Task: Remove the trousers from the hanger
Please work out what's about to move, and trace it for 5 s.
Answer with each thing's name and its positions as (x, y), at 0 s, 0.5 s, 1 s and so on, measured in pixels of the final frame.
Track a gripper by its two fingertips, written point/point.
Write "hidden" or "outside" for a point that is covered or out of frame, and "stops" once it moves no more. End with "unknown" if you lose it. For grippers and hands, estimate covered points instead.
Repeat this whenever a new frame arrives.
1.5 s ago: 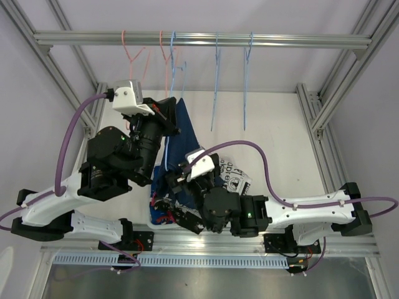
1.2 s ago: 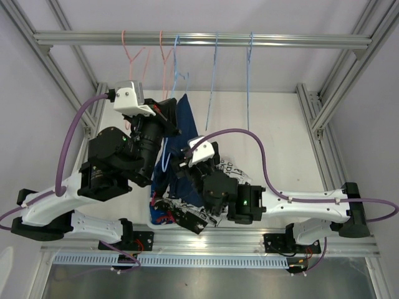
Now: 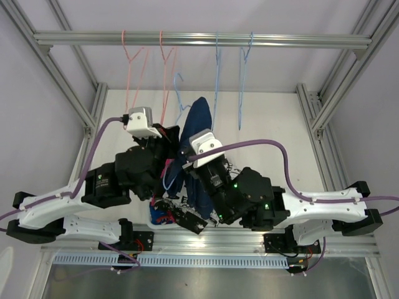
dark blue denim trousers: (195, 159) (217, 163) (239, 167) (238, 171) (202, 178) (199, 181) stops
light blue wire hanger: (178, 135) (159, 142) (141, 150) (131, 157) (125, 159) (121, 159) (119, 154) (116, 149) (115, 136) (140, 120) (214, 113)
robot's left gripper: (177, 126)/(177, 126) (162, 149)/(162, 149) (139, 151)/(139, 151) (131, 151)/(131, 151) (113, 154)/(113, 154) (114, 154)/(114, 154) (116, 155)/(116, 155) (113, 146)/(113, 146) (101, 125)/(101, 125) (128, 111)/(128, 111) (216, 106)/(216, 106)
robot's right gripper: (191, 133)/(191, 133) (234, 123)/(234, 123) (264, 135)/(264, 135) (221, 149)/(221, 149) (163, 186)/(171, 179) (148, 211)/(168, 192) (159, 208)/(182, 188) (195, 190)/(206, 184) (193, 193)/(206, 187) (200, 198)/(216, 189) (193, 221)/(209, 206)

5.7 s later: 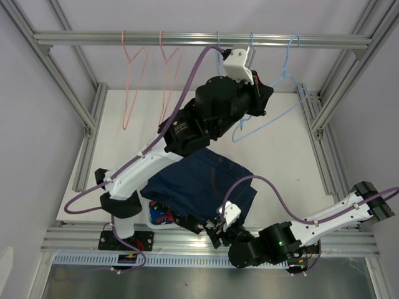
light blue wire hanger: (275, 97) (277, 80) (270, 76) (268, 79) stops
robot's left gripper: (271, 88)/(271, 88) (277, 73)/(277, 73) (270, 67)/(270, 67) (271, 71)/(271, 71) (269, 82)/(269, 82) (267, 96)/(284, 100) (249, 70)/(283, 78) (156, 85)/(189, 94) (125, 129)/(153, 136) (114, 133)/(142, 136) (118, 134)/(146, 137)
robot's right gripper: (204, 226)/(220, 211) (210, 227)/(225, 212) (217, 223)/(233, 209) (215, 220)/(230, 207) (215, 220)/(230, 207) (215, 221)/(230, 208) (214, 223)/(230, 209) (206, 208)/(226, 190) (241, 151)/(269, 143) (276, 137)/(307, 139) (272, 139)/(303, 140)

